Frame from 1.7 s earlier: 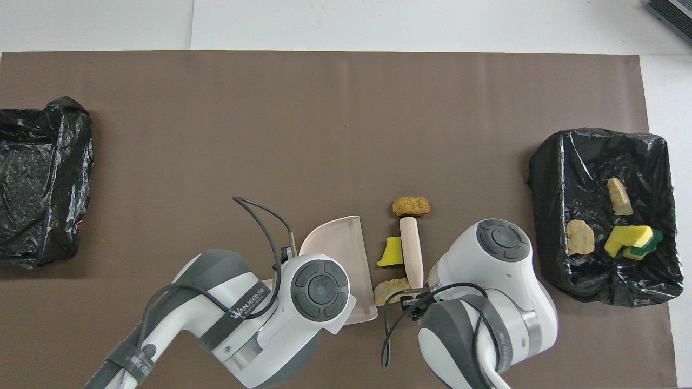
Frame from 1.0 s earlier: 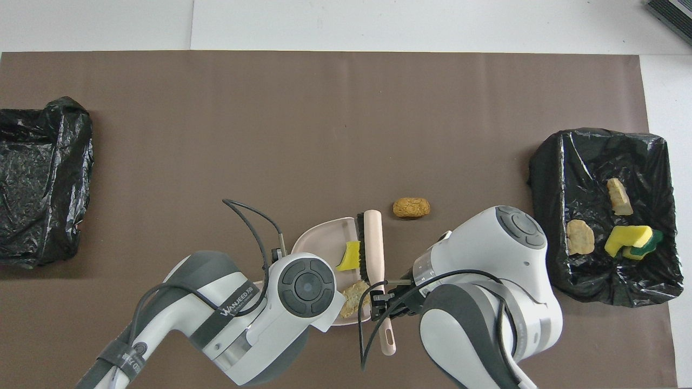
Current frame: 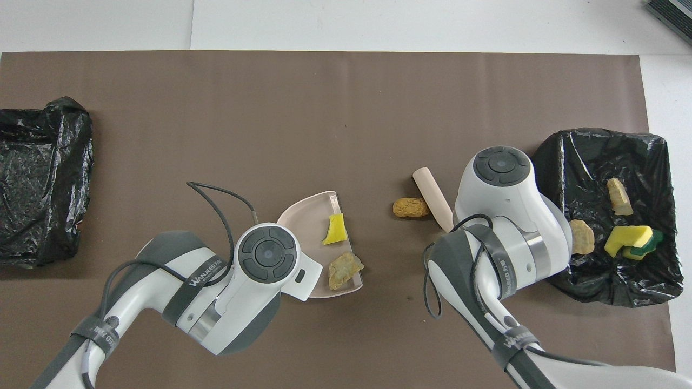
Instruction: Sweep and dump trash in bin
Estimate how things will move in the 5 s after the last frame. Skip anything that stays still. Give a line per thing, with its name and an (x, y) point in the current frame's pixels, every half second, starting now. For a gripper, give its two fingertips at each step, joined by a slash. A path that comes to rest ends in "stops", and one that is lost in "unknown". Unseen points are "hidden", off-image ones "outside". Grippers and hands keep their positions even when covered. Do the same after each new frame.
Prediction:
pale pink dustpan: (309, 250) (309, 250) (309, 251) (291, 242) (214, 216) (95, 180) (4, 176) (0, 182) hidden hidden hidden
pale pink hand brush: (452, 229) (412, 254) (358, 286) (375, 308) (385, 330) (377, 328) (371, 325) (370, 323) (370, 318) stops
golden brown nugget: (411, 206) (369, 222) (316, 242) (299, 233) (225, 209) (103, 175) (4, 170) hidden (14, 170) stops
yellow sponge scrap: (335, 229) (325, 237) (306, 252) (282, 240) (199, 216) (75, 186) hidden hidden hidden hidden hidden
beige bread chunk: (345, 270) (337, 271) (322, 272) (304, 266) (230, 247) (113, 214) (5, 207) hidden (16, 224) stops
robot's left gripper: (268, 269)/(264, 255) (270, 270)/(266, 256) (271, 270)/(267, 257) (261, 263)/(259, 249) (163, 236)/(161, 220) (31, 208)/(26, 191) outside outside outside outside outside
robot's right gripper: (472, 250)/(462, 255) (392, 304)/(382, 307) (375, 315)/(364, 317) (413, 333)/(400, 332) (392, 373)/(380, 373) (380, 359)/(368, 358) (377, 358)/(365, 358) (374, 351)/(363, 351) (375, 350)/(362, 349) (382, 349)/(355, 349) (387, 328)/(345, 328)

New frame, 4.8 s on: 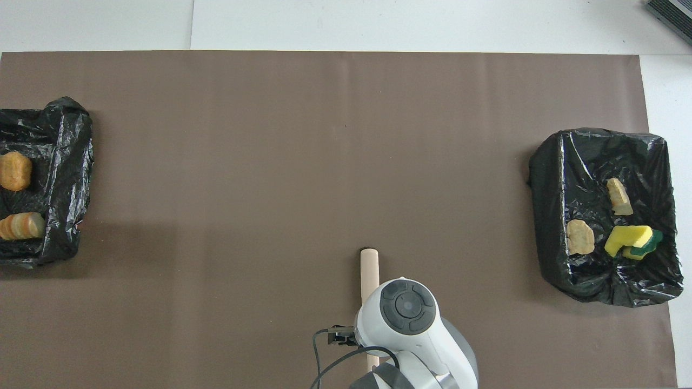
pale pink dustpan: hidden (36, 155) (187, 147) (269, 151) (319, 160) (352, 151) (360, 154) stops
robot's left gripper: outside outside (145, 174)/(136, 161) (259, 192)/(246, 185) (332, 188)/(318, 186) (360, 179)/(346, 179) (368, 183)/(354, 184) (376, 177)/(340, 179) (281, 184)/(234, 186) (137, 209)/(79, 207) (71, 206)/(3, 202)
robot's right gripper: (384, 341)/(343, 341) (422, 299)/(378, 298) (512, 259)/(462, 259) (629, 215)/(575, 215) (688, 206)/(628, 203) outside/(643, 218) outside/(642, 213) outside/(641, 212) outside/(641, 203) stops

